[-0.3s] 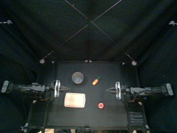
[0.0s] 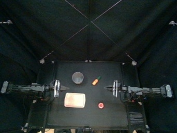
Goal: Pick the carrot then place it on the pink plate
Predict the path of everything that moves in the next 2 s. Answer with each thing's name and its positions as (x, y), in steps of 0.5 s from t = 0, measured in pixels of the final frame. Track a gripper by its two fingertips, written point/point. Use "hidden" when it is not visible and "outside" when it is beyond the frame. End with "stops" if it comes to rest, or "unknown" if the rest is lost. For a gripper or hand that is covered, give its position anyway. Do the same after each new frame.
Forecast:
right gripper: (104, 88)/(104, 88) (101, 82)/(101, 84) (98, 81)/(98, 84) (95, 79)/(95, 85) (94, 78)/(93, 86)

